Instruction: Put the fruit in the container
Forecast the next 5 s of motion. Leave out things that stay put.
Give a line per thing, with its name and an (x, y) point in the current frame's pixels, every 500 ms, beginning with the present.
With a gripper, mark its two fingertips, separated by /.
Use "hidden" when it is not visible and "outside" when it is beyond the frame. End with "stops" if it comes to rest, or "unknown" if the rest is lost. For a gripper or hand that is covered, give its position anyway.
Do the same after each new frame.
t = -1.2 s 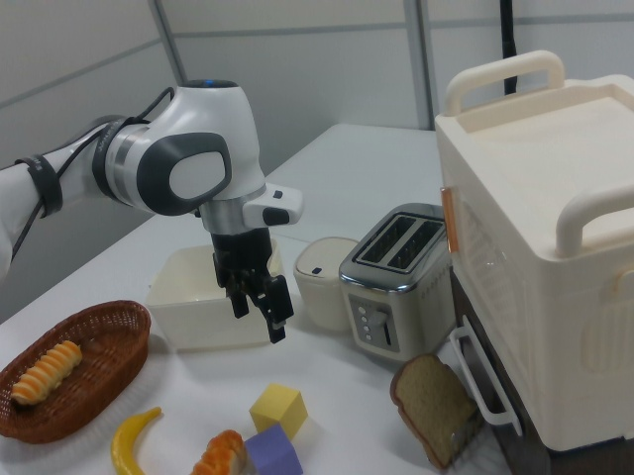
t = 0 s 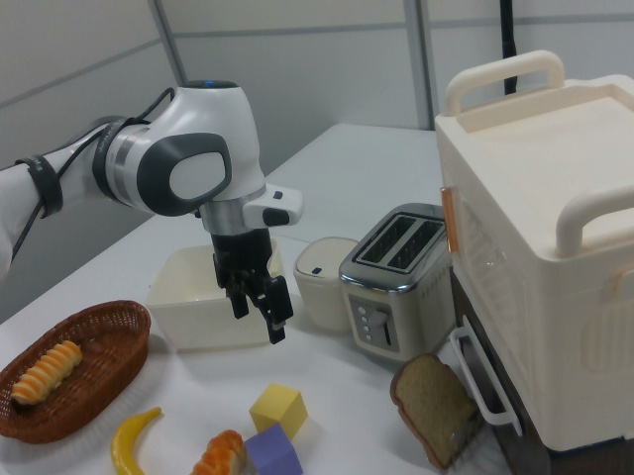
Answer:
yellow banana: (126, 445) (126, 445) (126, 445) (126, 445) (126, 445) (126, 445) (125, 446) (129, 439) (160, 383) (191, 326) (212, 288)
gripper: (278, 340)/(245, 317) (268, 352)/(233, 332) (263, 361)/(227, 342) (239, 377)/(192, 366) (157, 388)/(101, 392) (139, 432)/(83, 444) (159, 450)/(108, 465) (135, 461)/(114, 467) (161, 362)/(144, 366) (189, 271)/(179, 267) (209, 268)/(194, 250)

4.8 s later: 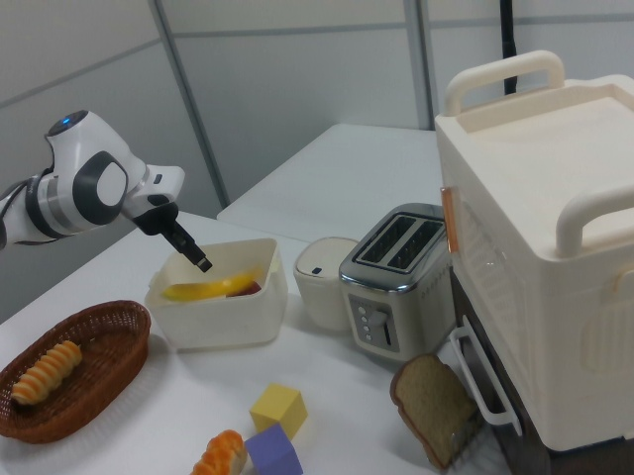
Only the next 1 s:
gripper: (208, 267)/(196, 255) (219, 263)/(204, 241) (229, 294)/(208, 279)

